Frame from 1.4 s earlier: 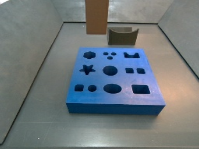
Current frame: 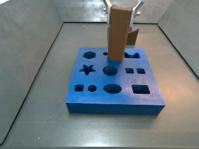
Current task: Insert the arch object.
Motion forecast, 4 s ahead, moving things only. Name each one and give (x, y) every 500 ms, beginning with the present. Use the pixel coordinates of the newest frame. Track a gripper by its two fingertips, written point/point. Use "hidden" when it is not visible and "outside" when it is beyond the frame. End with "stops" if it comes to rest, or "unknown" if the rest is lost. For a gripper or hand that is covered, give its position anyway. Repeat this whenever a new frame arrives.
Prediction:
brown arch peg: (118, 34) (125, 32) (131, 31) (135, 31) (136, 32) (134, 35) (132, 38) (130, 42) (128, 45)
blue shape-hole board: (114, 82) (114, 82) (114, 82) (114, 82) (113, 82) (112, 83) (111, 83) stops
robot gripper: (109, 23)/(131, 27) (115, 23)/(137, 25) (121, 22)/(143, 24) (126, 21)/(147, 24) (127, 23)/(148, 25) (125, 27)/(146, 28) (123, 31)/(144, 31) (121, 36)/(142, 35) (120, 40)/(140, 39)

